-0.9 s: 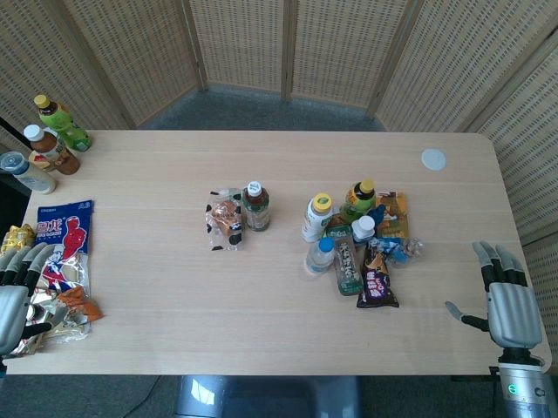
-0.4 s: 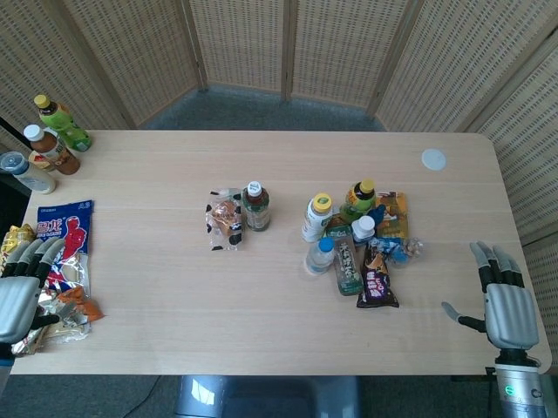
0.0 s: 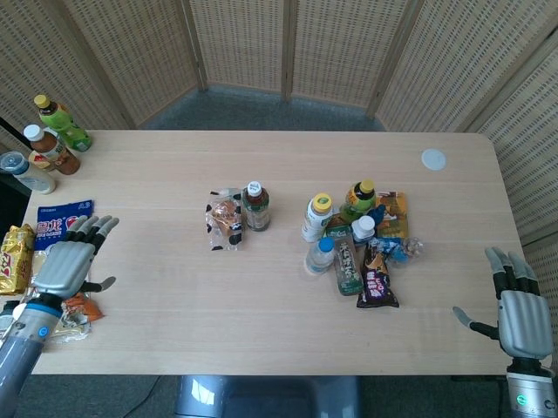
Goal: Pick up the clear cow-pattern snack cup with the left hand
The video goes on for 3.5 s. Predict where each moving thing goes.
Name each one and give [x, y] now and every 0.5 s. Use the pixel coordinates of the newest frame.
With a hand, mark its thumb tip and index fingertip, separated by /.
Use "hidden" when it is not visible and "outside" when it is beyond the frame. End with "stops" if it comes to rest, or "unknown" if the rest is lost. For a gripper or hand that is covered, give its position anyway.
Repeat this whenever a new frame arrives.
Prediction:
clear cow-pattern snack cup: [224, 219] [224, 219] [224, 219] [224, 222] [217, 223] [181, 212] [138, 203] [123, 199]
left robot hand: [114, 279]/[118, 219] [166, 256]/[178, 203] [201, 249]/[215, 199] [222, 245]/[235, 203] [215, 241]/[222, 207] [185, 229]/[188, 195] [145, 223]/[144, 184] [130, 221]/[129, 180]
right robot hand: [454, 308]/[487, 249] [467, 312]/[504, 253] [486, 317]/[531, 261] [500, 322]/[550, 266] [499, 321]/[549, 265] [486, 317]/[533, 261] [476, 315]/[518, 258] [472, 313]/[513, 257]

